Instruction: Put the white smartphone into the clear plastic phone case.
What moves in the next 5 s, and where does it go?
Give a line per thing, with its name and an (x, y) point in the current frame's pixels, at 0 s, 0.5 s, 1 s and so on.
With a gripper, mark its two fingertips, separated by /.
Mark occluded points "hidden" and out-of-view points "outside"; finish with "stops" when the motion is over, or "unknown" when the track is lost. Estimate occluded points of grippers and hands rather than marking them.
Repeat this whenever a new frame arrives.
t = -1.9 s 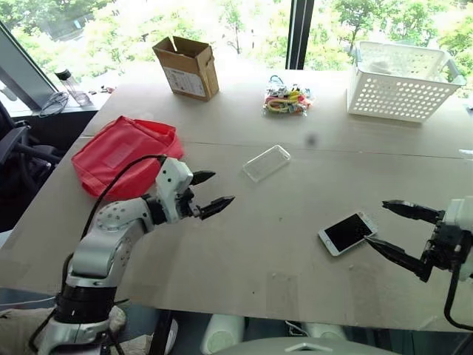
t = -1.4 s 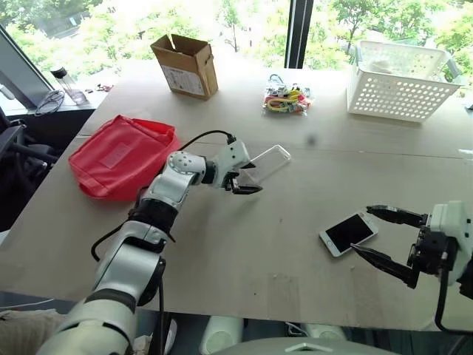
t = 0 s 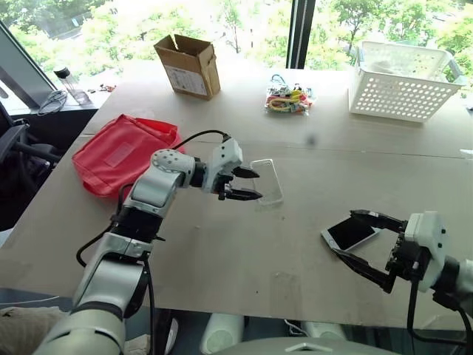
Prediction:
clear plastic phone case: (267, 182) (265, 181) (262, 179) (255, 184) (251, 187) (252, 189) (256, 195) (259, 201) (261, 203) (258, 203) (263, 203)
white smartphone: (351, 232) (351, 232) (351, 232) (350, 231) (349, 231) (349, 231) (349, 231) (349, 231) (349, 231) (336, 224) (333, 223)
left gripper: (259, 176)/(262, 196) (259, 181)/(260, 196) (261, 186)/(262, 192) (263, 193)/(264, 197) (259, 185)/(263, 199) (255, 183)/(260, 203) (259, 186)/(265, 210) (264, 190)/(269, 218) (265, 192)/(272, 222) (261, 188)/(272, 217) (258, 185)/(272, 213)
right gripper: (350, 212)/(332, 248) (348, 212)/(329, 248) (345, 210)/(326, 245) (343, 211)/(324, 246) (343, 214)/(325, 249) (350, 215)/(330, 249) (359, 217)/(337, 246) (368, 218)/(345, 244) (392, 217)/(367, 236) (373, 203)/(352, 214) (348, 200)/(325, 217)

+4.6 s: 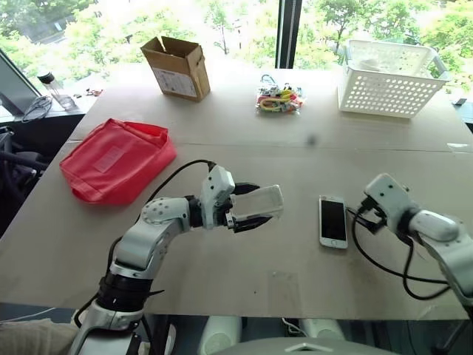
white smartphone: (333, 222) (333, 223) (331, 221) (317, 212) (284, 193) (268, 197) stops
left gripper: (260, 187)/(272, 216) (257, 184)/(272, 212) (257, 186)/(270, 216) (244, 193)/(260, 222) (224, 209)/(243, 237) (216, 218)/(237, 245) (214, 217)/(236, 243) (214, 215)/(236, 241) (214, 214)/(236, 239) (215, 211)/(237, 237) (216, 211)/(237, 234)
right gripper: (367, 200)/(347, 209) (343, 200)/(320, 219) (344, 212)/(323, 228) (328, 207)/(313, 224) (288, 182)/(286, 207) (269, 184)/(274, 209) (267, 184)/(275, 210) (268, 187)/(277, 211) (268, 185)/(280, 214) (263, 186)/(269, 205) (261, 201)/(261, 207)

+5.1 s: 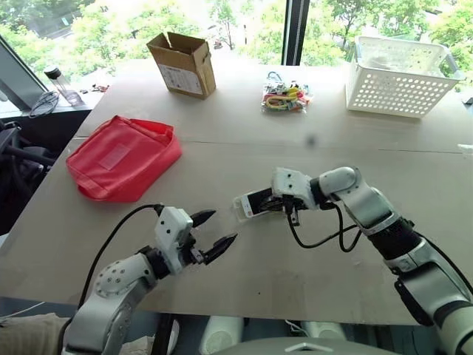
clear plastic phone case: (259, 205) (259, 205) (259, 204) (260, 200) (267, 197) (274, 195) (277, 195) (277, 196) (276, 198) (276, 201) (278, 203)
white smartphone: (268, 200) (268, 200) (259, 202) (261, 197) (267, 195) (274, 193) (277, 194) (277, 196) (276, 197) (276, 200) (278, 202)
left gripper: (217, 211)/(237, 234) (230, 220)/(232, 222) (231, 213)/(234, 215) (232, 203)/(234, 206) (244, 194)/(246, 197) (256, 185)/(258, 188) (264, 186)/(265, 190) (265, 191)/(267, 194) (267, 194)/(268, 197) (268, 196)/(270, 199) (270, 196)/(272, 199)
right gripper: (260, 204)/(259, 208) (296, 172)/(296, 175) (285, 192)/(285, 195) (287, 192)/(287, 195) (297, 187)/(296, 190) (307, 181)/(306, 184) (297, 186)/(296, 190) (289, 191)/(288, 194) (285, 194)/(285, 197) (287, 195)/(287, 197) (288, 201)/(287, 204)

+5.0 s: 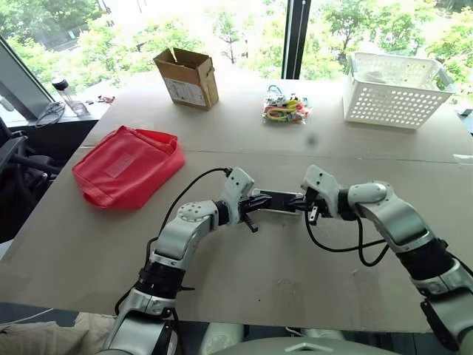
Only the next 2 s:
left gripper: (270, 196)/(272, 199) (270, 197)/(272, 200) (270, 198)/(272, 201) (270, 197)/(272, 200) (231, 168)/(252, 179)
right gripper: (288, 201)/(287, 204) (290, 202)/(289, 205) (290, 203)/(289, 206) (284, 204)/(283, 208) (313, 191)/(294, 213)

